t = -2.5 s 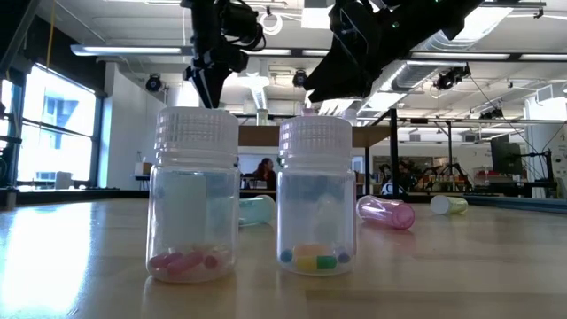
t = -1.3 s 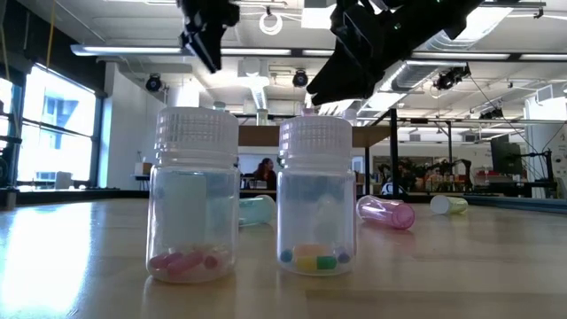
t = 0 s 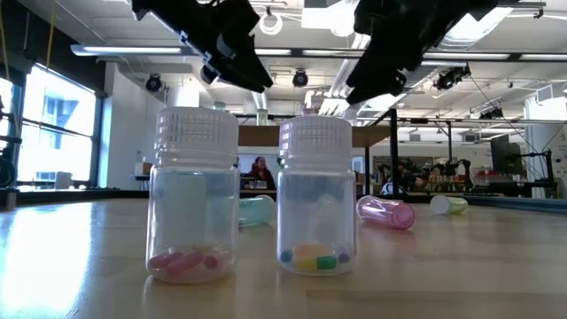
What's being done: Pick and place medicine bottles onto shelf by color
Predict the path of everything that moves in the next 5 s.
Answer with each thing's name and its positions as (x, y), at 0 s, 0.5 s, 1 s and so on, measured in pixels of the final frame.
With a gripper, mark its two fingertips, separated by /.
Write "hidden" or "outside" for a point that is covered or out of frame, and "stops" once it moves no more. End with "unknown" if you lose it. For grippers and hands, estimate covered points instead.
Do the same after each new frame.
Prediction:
yellow medicine bottle with white cap: (449, 205) (449, 205) (449, 205) (449, 205) (449, 205) (448, 205) (435, 191) (383, 143) (327, 72) (310, 36) (307, 17)
robot's left gripper: (264, 91)/(271, 87) (270, 79)/(274, 71) (271, 67)/(274, 57) (271, 67)/(274, 57) (272, 67)/(274, 57) (271, 67)/(274, 57) (271, 68)/(273, 58) (271, 68)/(273, 58) (284, 51)/(287, 37) (294, 29)/(298, 10) (301, 6)/outside
robot's right gripper: (348, 87)/(348, 103) (440, 149)/(434, 151) (462, 170)/(439, 163) (462, 200)/(440, 190) (464, 214)/(445, 206) (463, 217)/(453, 212) (457, 210)/(450, 207) (393, 160)/(388, 161) (320, 76)/(319, 81) (308, 47)/(307, 53) (301, 15)/(300, 23)

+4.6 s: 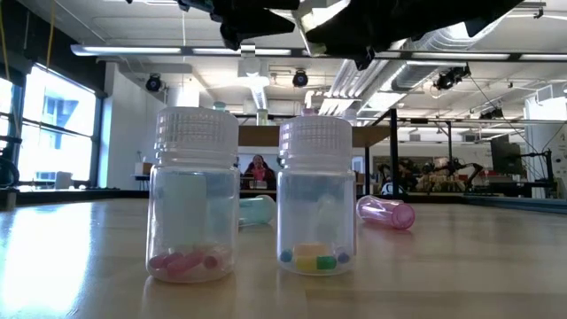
yellow medicine bottle with white cap: (308, 30) (307, 14) (307, 4) (307, 4) (307, 4) (303, 13) (294, 41) (278, 77) (261, 108) (259, 119) (260, 119)
robot's left gripper: (295, 27)/(300, 7) (301, 4)/outside outside outside outside outside (298, 25)/(301, 17) (267, 76)/(274, 72) (258, 102)/(266, 100) (256, 108)/(264, 106) (257, 108)/(265, 106)
robot's right gripper: (306, 39)/(305, 46) (300, 12)/(300, 20) (300, 10)/(300, 18) (300, 9)/(300, 17) (300, 9)/(300, 18) (300, 14)/(302, 32) (322, 5)/(324, 23) outside/(340, 16) stops

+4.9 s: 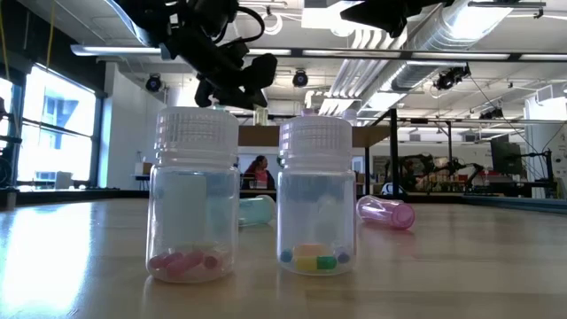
robot's left gripper: (257, 108)/(265, 106) (256, 109)/(265, 107) (256, 107)/(269, 103) (253, 81)/(266, 76) (263, 43)/(269, 30) (265, 40)/(267, 23) (264, 67)/(269, 53) (271, 84)/(276, 71) (271, 84)/(276, 71) (275, 72)/(279, 57) (279, 63)/(280, 48)
robot's right gripper: outside/(340, 16) outside/(340, 16) outside/(340, 16) (341, 2)/(341, 20) (359, 50)/(361, 70) (416, 100)/(422, 120) (523, 105)/(530, 134) outside outside outside (525, 195)/(527, 203)

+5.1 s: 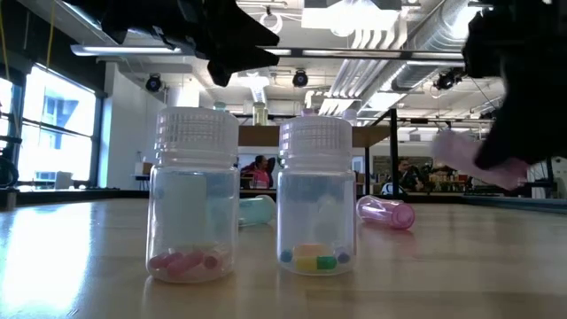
pink medicine bottle with white cap: (480, 159) (401, 80) (322, 1) (316, 1) (312, 2) (312, 3) (312, 3) (310, 17) (308, 34) (303, 60) (301, 67)
robot's left gripper: (279, 60)/(279, 44) (280, 48)/(275, 28) (289, 7)/outside (304, 8)/outside outside outside outside (318, 4)/outside (317, 26)/(317, 17) (309, 63)/(310, 55) (308, 67)/(309, 60)
robot's right gripper: (476, 170)/(478, 180) (348, 63)/(349, 75) outside/(312, 2) outside/(306, 7) outside/(305, 9) outside/(304, 9) (302, 5)/(304, 14) (303, 15)/(308, 33) (337, 4)/(339, 27) outside (313, 5)/(311, 26)

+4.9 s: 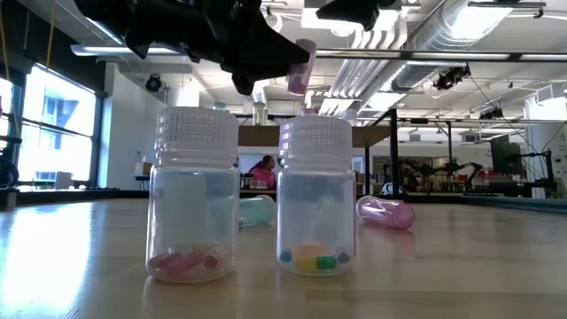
pink medicine bottle with white cap: (301, 67) (301, 67) (302, 65) (304, 62) (305, 60) (307, 59) (309, 58) (310, 68) (309, 86) (308, 105) (307, 113)
robot's left gripper: (308, 67)/(309, 61) (308, 68)/(309, 62) (308, 65)/(311, 58) (310, 59)/(312, 53) (310, 59)/(312, 53) (309, 61)/(313, 51) (299, 64)/(303, 47) (277, 47)/(279, 30) (267, 51)/(265, 31) stops
robot's right gripper: outside/(316, 16) (303, 38)/(300, 55) (301, 36)/(300, 53) (300, 37)/(299, 49) (301, 41)/(300, 49) (301, 41)/(300, 49) (305, 44)/(304, 52) (297, 32)/(299, 38) (304, 57)/(309, 61) (304, 92)/(309, 95) (303, 105)/(308, 108)

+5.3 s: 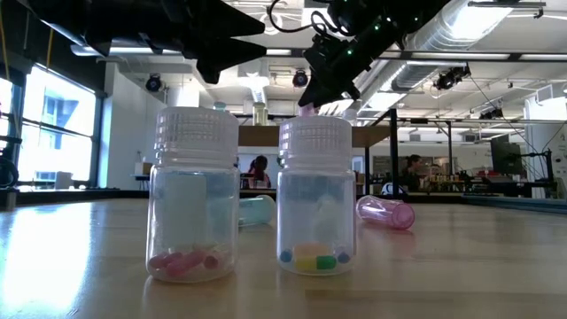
robot's left gripper: (267, 50)/(266, 30) (267, 50)/(266, 30) (267, 53)/(265, 34) (266, 56)/(262, 36) (260, 64)/(254, 43) (249, 53)/(236, 25) (247, 51)/(233, 21) (246, 54)/(234, 24) (244, 59)/(232, 29) stops
robot's right gripper: (301, 108)/(306, 110) (302, 112)/(310, 115) (300, 95)/(308, 100) (324, 82)/(330, 88) (360, 92)/(360, 101) (374, 87)/(365, 102) (371, 3)/(354, 40) outside outside/(348, 49) (415, 141)/(336, 160) (353, 228)/(297, 219)

